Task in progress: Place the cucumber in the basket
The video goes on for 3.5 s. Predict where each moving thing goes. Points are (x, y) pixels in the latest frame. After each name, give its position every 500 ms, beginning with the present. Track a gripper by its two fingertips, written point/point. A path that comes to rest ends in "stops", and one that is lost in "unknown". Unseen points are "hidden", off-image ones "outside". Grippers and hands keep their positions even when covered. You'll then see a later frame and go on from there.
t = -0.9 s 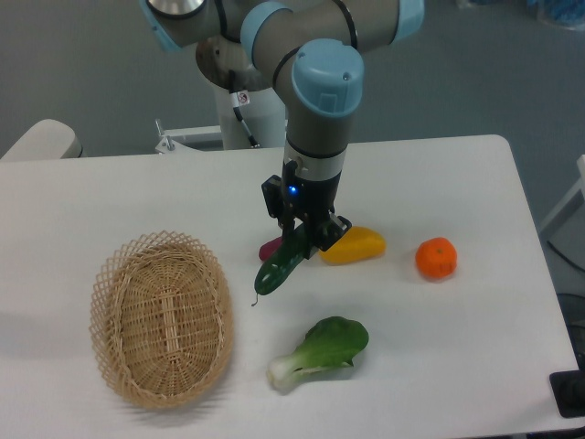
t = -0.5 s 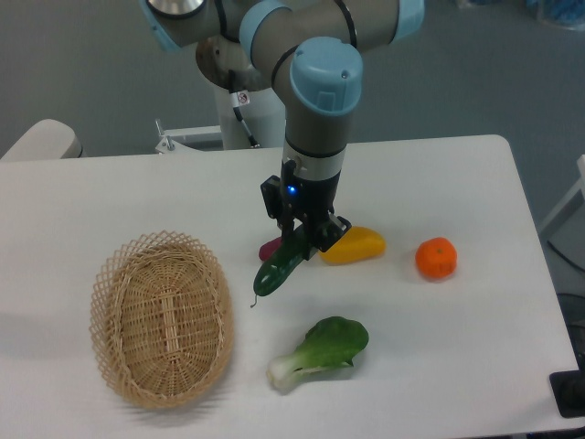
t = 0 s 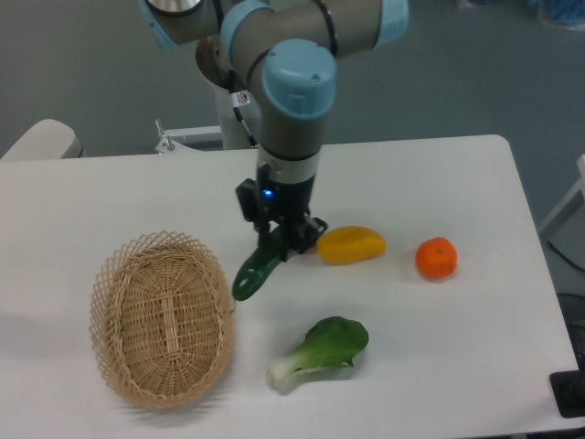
dark green cucumber: (264, 260) (205, 285) (169, 304) (163, 315) (166, 319) (170, 322) (174, 325) (175, 326)
gripper: (287, 254)/(274, 246) (207, 262)/(192, 257) (176, 295)/(161, 293) (173, 311)/(160, 307) (175, 310)/(162, 303) (184, 336)/(141, 314) (249, 347)/(204, 321) (360, 306)/(325, 266)

